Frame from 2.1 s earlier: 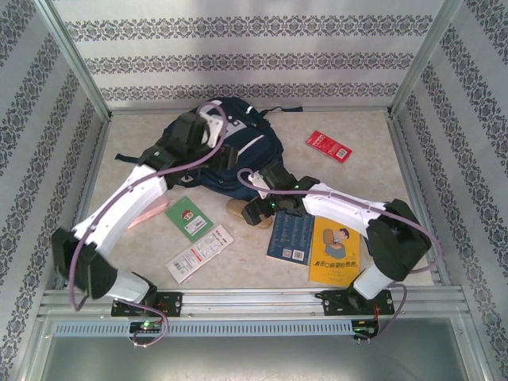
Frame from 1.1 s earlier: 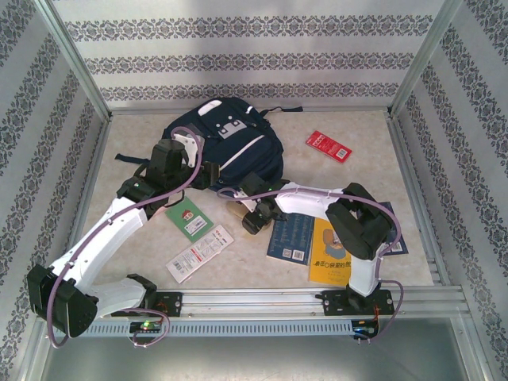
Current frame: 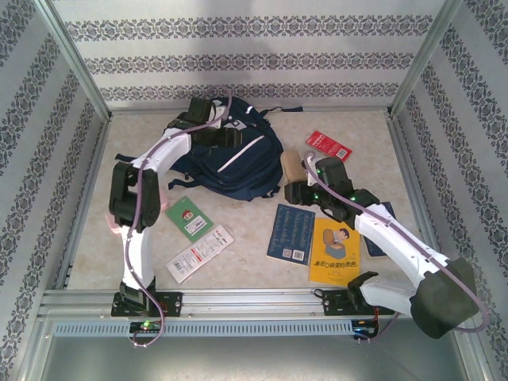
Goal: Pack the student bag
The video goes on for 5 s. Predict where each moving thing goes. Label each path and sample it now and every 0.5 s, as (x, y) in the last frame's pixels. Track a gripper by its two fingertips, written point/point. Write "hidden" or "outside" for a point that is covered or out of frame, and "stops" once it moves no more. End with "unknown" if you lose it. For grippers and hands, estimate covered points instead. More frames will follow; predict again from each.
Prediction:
navy backpack: (225, 149) (225, 149) (226, 150) (232, 153) (239, 155) (244, 156) (246, 152) (245, 155) (242, 157) (238, 156) (235, 155)
tan glasses case: (294, 173) (298, 175) (298, 177) (284, 171) (270, 166) (259, 161) hidden hidden hidden hidden hidden
robot's left gripper: (224, 141)/(239, 140) (240, 148)/(250, 147) (249, 158)/(252, 157) (248, 143)/(249, 143) (247, 112)/(247, 112) (252, 110)/(252, 110) (252, 106)/(252, 106) (252, 108)/(252, 108) (263, 126)/(264, 126) (256, 143)/(258, 143) (243, 152)/(257, 150)
robot's right gripper: (287, 190)/(303, 188) (291, 192)/(307, 190) (290, 193)/(306, 192) (291, 192)/(307, 191) (281, 178)/(295, 179) (239, 156)/(250, 161) (226, 148)/(242, 159) (264, 144)/(282, 153) (279, 161)/(304, 167) (300, 179)/(325, 188) (316, 127)/(334, 142)

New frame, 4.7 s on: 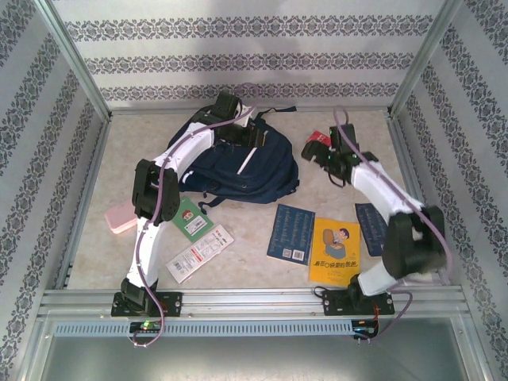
red flat pack: (329, 147) (329, 147) (328, 157) (317, 178) (310, 187) (308, 187) (303, 188) (301, 187) (304, 184) (318, 182) (317, 185)
robot's left gripper: (255, 142)/(262, 142) (234, 148)/(249, 147) (227, 154)/(241, 154) (226, 155)/(240, 155) (226, 155)/(240, 155) (227, 155)/(240, 156) (227, 156)/(241, 156) (227, 156)/(241, 156) (230, 157)/(244, 157) (242, 147)/(256, 145) (253, 156)/(262, 153)
robot's right gripper: (309, 153)/(331, 166) (318, 124)/(335, 139) (319, 135)/(336, 151) (300, 169)/(319, 185) (313, 168)/(329, 183) (307, 171)/(324, 182) (301, 169)/(315, 182) (298, 172)/(305, 185) (306, 181)/(306, 181) (321, 178)/(321, 178) (316, 185)/(317, 186)

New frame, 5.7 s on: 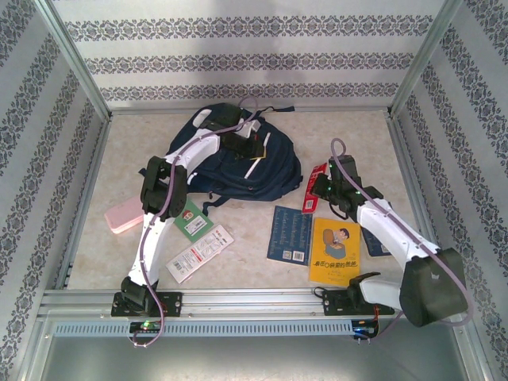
navy backpack: (237, 154) (249, 157) (261, 160) (261, 158) (258, 155) (254, 154) (249, 155) stops
red flat pack: (315, 188) (308, 175) (300, 163) hidden hidden hidden hidden hidden hidden hidden hidden
robot's left gripper: (264, 156)/(265, 156) (265, 131)/(265, 131) (263, 116)/(263, 116) (264, 114)/(265, 114) (257, 108)/(257, 108) (256, 109)/(257, 109) (262, 120)/(266, 119) (229, 133)/(242, 130) (164, 213)/(177, 198) (170, 227)/(177, 213) (171, 228)/(177, 216)
robot's right gripper: (317, 185)/(318, 185) (325, 176)/(326, 176) (305, 161)/(305, 161) (260, 147)/(260, 148) (241, 140)/(253, 153) (272, 143)/(291, 155) (310, 167)/(333, 179) (275, 187)/(299, 186) (204, 213)/(223, 205) (193, 219)/(212, 214) (187, 221)/(204, 219)

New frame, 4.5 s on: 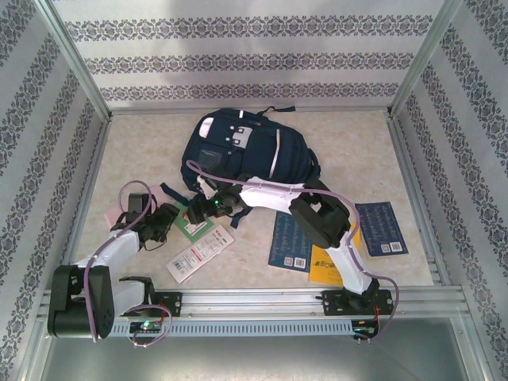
small green notebook: (190, 219) (186, 221) (184, 222) (186, 220) (188, 215) (187, 214) (188, 213) (193, 201) (207, 178) (218, 168) (225, 158)
robot's left gripper: (170, 227)/(177, 213) (171, 228)/(177, 216) (171, 228)/(176, 219) (173, 225)/(177, 218) (177, 218)/(180, 213) (177, 217)/(179, 212) (166, 206)/(177, 193) (147, 179)/(166, 168) (182, 162)/(199, 155) (201, 144)/(208, 139) (214, 145)/(216, 143)
robot's right gripper: (193, 219)/(212, 214) (187, 221)/(204, 219) (180, 216)/(197, 218) (187, 219)/(203, 219) (191, 212)/(206, 216) (196, 212)/(201, 214) (198, 210)/(199, 211) (204, 200)/(205, 200) (225, 174)/(226, 174) (236, 168)/(237, 168) (241, 158)/(241, 158)

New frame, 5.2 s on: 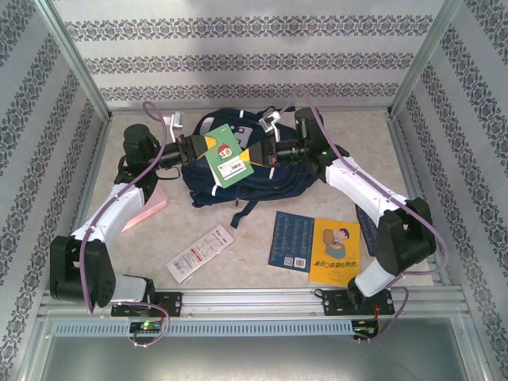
small green notebook: (227, 156) (217, 139) (219, 136) (219, 133) (218, 133) (242, 135) (300, 154) (334, 177) (335, 180) (332, 182) (334, 175)
robot's left gripper: (214, 143)/(215, 142) (202, 130)/(202, 128) (204, 128)/(204, 126) (201, 127)/(201, 124) (199, 127)/(199, 125) (200, 134)/(201, 127) (226, 147)/(241, 139) (270, 153)/(283, 151) (276, 156)/(285, 155) (283, 157)/(284, 157) (277, 141)/(278, 141)
robot's right gripper: (242, 157)/(243, 157) (246, 154)/(258, 161) (232, 140)/(237, 154) (224, 137)/(224, 148) (226, 133)/(225, 137) (229, 136)/(229, 138) (311, 155)/(313, 157) (339, 175)/(342, 177) (333, 179)/(336, 181) (331, 180)/(335, 182) (337, 173)/(341, 176)

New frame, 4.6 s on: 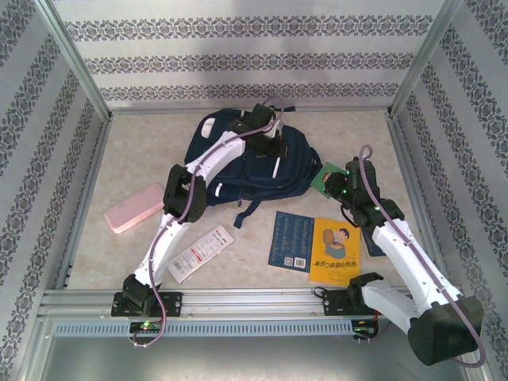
navy backpack: (250, 156) (256, 159) (265, 163) (262, 162) (259, 161) stops
small green notebook: (332, 182) (334, 173) (305, 166) hidden hidden hidden hidden hidden hidden hidden hidden
robot's left gripper: (283, 155)/(284, 155) (274, 132)/(275, 132) (271, 124)/(271, 124) (274, 121)/(274, 121) (261, 114)/(261, 114) (262, 121)/(269, 120) (232, 134)/(248, 132) (174, 227)/(196, 214) (171, 250)/(189, 235) (176, 262)/(192, 246) (175, 265)/(191, 250)
robot's right gripper: (331, 179)/(335, 182) (335, 174)/(338, 176) (301, 163)/(303, 165) (262, 156)/(265, 159) (254, 143)/(270, 155) (306, 154)/(327, 166) (278, 176)/(302, 176) (236, 224)/(257, 216) (213, 229)/(234, 222) (214, 231)/(234, 226) (212, 229)/(230, 229)

